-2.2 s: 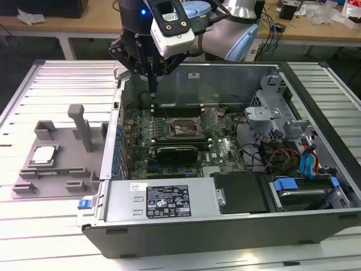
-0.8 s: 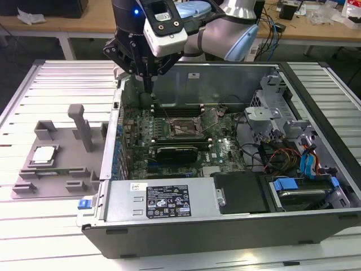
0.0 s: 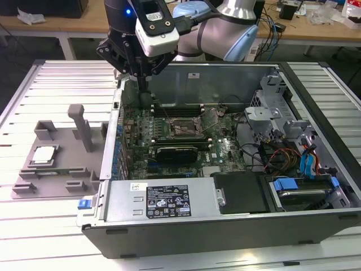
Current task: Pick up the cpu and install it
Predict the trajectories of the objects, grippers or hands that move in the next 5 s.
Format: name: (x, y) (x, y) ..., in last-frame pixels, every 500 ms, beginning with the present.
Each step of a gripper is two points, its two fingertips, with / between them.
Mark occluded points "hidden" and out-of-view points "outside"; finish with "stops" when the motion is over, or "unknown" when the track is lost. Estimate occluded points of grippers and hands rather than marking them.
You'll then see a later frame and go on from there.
gripper: (144, 93)/(144, 93) (142, 93)/(142, 93) (139, 93)/(139, 93) (134, 93)/(134, 93) (131, 93)/(130, 93) (128, 93)/(128, 93) (125, 93)/(124, 93) (122, 93)/(121, 93) (118, 93)/(118, 93) (112, 94)/(112, 94) (107, 94)/(107, 94)

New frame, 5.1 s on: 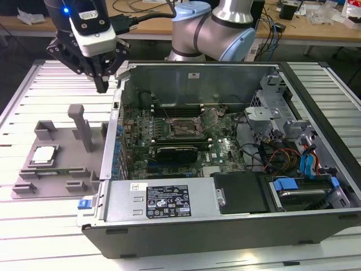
gripper: (106, 94)/(106, 94) (101, 94)/(101, 94) (94, 94)/(93, 94) (86, 94)/(86, 94) (78, 94)/(77, 94) (66, 96)/(66, 96) (59, 97)/(59, 97) (53, 97)/(53, 97) (49, 99)/(48, 99) (46, 101)/(45, 101) (43, 103)/(42, 103)

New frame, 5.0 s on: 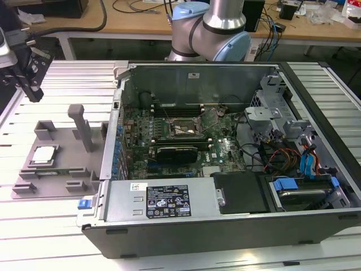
gripper: (43, 103)/(42, 103) (42, 106)/(42, 106) (43, 110)/(43, 110) (44, 114)/(44, 114) (45, 117)/(44, 117) (44, 120)/(44, 120) (44, 121)/(43, 121) (44, 121)/(43, 121) (44, 121)/(43, 121) (42, 122)/(42, 122) (41, 124)/(40, 124)

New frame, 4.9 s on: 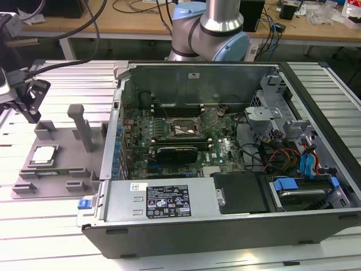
gripper: (41, 124)/(40, 124) (41, 125)/(40, 125) (40, 126)/(40, 126) (40, 127)/(40, 127) (40, 127)/(40, 127) (41, 128)/(40, 128) (41, 129)/(40, 129) (40, 131)/(40, 131) (39, 133)/(39, 133) stops

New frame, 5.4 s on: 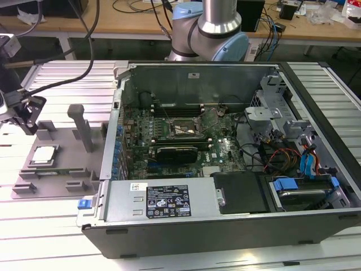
gripper: (38, 135)/(37, 135) (37, 136)/(37, 136) (37, 138)/(37, 138) (38, 141)/(38, 141) (39, 143)/(39, 143) (40, 146)/(40, 146) (42, 150)/(41, 150) (43, 153)/(43, 153) stops

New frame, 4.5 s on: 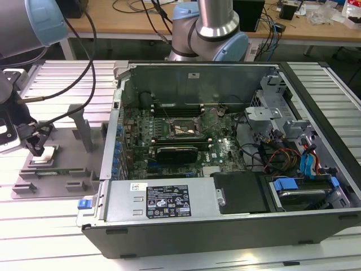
gripper: (44, 155)/(44, 155) (45, 155)/(44, 155) (53, 155)/(35, 155) (57, 154)/(28, 154) (60, 156)/(30, 156) (61, 158)/(32, 158) (62, 157)/(33, 157) stops

